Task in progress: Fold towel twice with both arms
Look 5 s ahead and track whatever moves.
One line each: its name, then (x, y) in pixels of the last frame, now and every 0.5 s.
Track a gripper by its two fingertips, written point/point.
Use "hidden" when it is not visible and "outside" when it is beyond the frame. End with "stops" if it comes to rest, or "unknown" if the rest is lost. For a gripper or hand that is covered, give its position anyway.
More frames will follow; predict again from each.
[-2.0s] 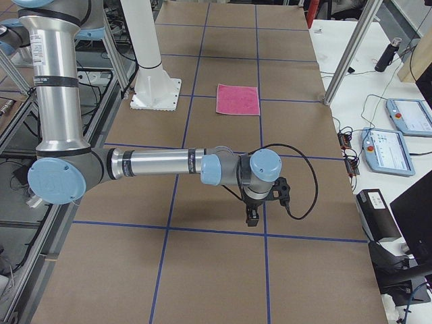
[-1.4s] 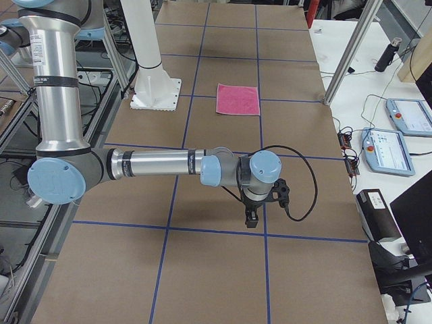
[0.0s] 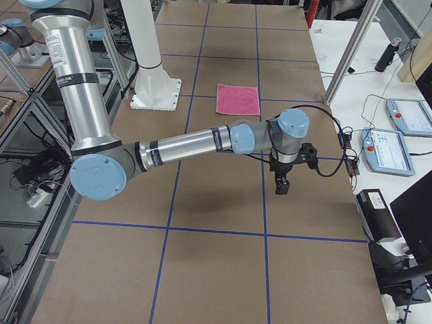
robot's left gripper: outside/(261, 0) (262, 21)/(263, 27) (243, 51)/(248, 54) (225, 72)/(230, 76) (216, 79)/(221, 83) (215, 81)/(219, 85) (215, 83)/(218, 86) (217, 84)/(219, 86) stops
robot's right gripper: (272, 171)/(278, 192) (274, 145)/(282, 161) (264, 127)/(266, 144) (253, 114)/(251, 130) (246, 109)/(245, 125) (242, 107)/(240, 123) (238, 105)/(237, 121) (236, 104)/(235, 120) (233, 104)/(231, 120) (231, 100)/(228, 115) (225, 100)/(222, 114)

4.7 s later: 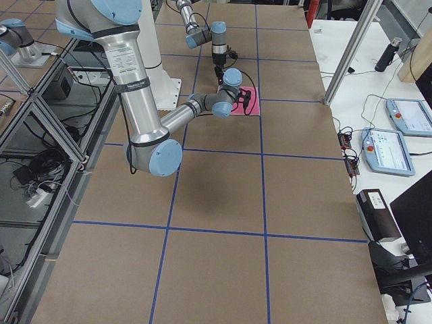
robot's left gripper: (220, 84)/(220, 84) (220, 84)/(220, 84) (220, 83)/(220, 83) (220, 83)/(220, 83) (220, 83)/(220, 83) (220, 83)/(220, 83) (220, 83)/(220, 83) (220, 83)/(220, 83) (220, 83)/(221, 83) (221, 83)/(221, 83) (228, 80)/(228, 80)
robot's right gripper: (229, 99)/(225, 114) (224, 101)/(221, 114) (221, 103)/(218, 113) (219, 104)/(216, 114) (219, 104)/(216, 114) (219, 105)/(217, 114) (219, 105)/(217, 114) (219, 106)/(217, 114) (218, 109)/(217, 113) (218, 109)/(218, 109) (223, 106)/(223, 106)

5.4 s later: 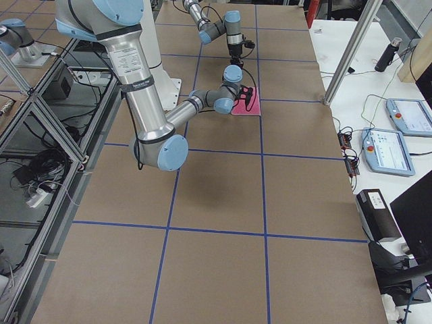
robot's left gripper: (238, 76)/(238, 76) (243, 80)/(243, 80) (244, 80)/(244, 80) (245, 80)/(245, 80) (247, 79)/(247, 79) (251, 81)/(251, 81) (252, 83)/(252, 83) (251, 82)/(254, 83) (251, 77)/(258, 80) (258, 65)/(267, 68) (261, 60)/(270, 63)
robot's right gripper: (231, 105)/(231, 105) (242, 102)/(242, 102) (250, 105)/(250, 105) (252, 106)/(252, 106) (254, 106)/(254, 106) (255, 107)/(255, 107) (255, 108)/(255, 108) (257, 106)/(256, 109) (260, 101)/(255, 113) (257, 101)/(250, 114) (252, 103)/(245, 115)

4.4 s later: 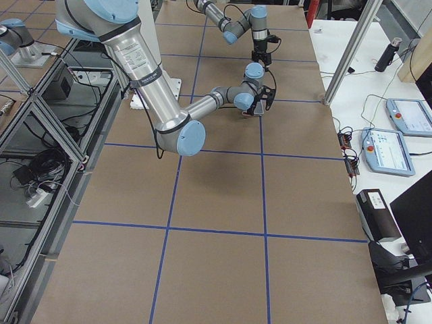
pink and grey towel: (252, 101) (252, 101) (252, 101) (252, 101) (252, 101) (248, 100) (240, 98) (236, 93) (234, 90) stops
robot's left gripper: (257, 68)/(265, 71) (261, 60)/(270, 63) (261, 60)/(271, 62) (261, 60)/(271, 62) (261, 60)/(271, 62) (262, 59)/(271, 62) (263, 58)/(273, 60) (262, 58)/(272, 60) (262, 58)/(272, 60) (262, 58)/(272, 61) (259, 61)/(269, 64)
robot's right gripper: (258, 100)/(252, 113) (253, 104)/(246, 115) (247, 103)/(240, 114) (245, 105)/(239, 114) (244, 108)/(240, 113) (239, 108)/(239, 109) (226, 92)/(226, 93) (219, 80)/(219, 80) (220, 75)/(220, 75) (223, 69)/(220, 76) (238, 75)/(233, 89)

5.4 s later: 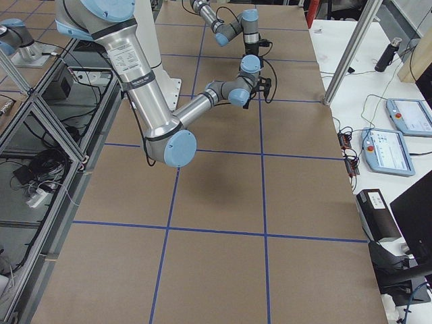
robot's left gripper: (247, 72)/(257, 75) (235, 83)/(244, 86) (234, 84)/(242, 88) (234, 84)/(242, 88) (234, 84)/(242, 88) (235, 83)/(243, 87) (236, 82)/(244, 86) (238, 77)/(246, 81) (232, 70)/(239, 73) (221, 74)/(228, 77) (216, 77)/(222, 80)
robot's right gripper: (249, 91)/(246, 106) (255, 100)/(253, 116) stops

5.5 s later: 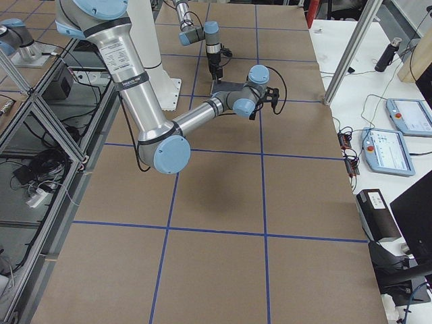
pink and grey towel: (231, 90) (231, 90) (231, 90) (231, 90) (232, 90) (238, 89) (241, 90) (243, 91) stops
robot's left gripper: (214, 79)/(218, 82) (214, 80)/(218, 83) (215, 82)/(216, 82) (214, 81)/(214, 81) (221, 81)/(221, 81) (237, 77)/(237, 78) (246, 81)/(246, 81) (252, 84)/(252, 84) (257, 83)/(258, 83) stops

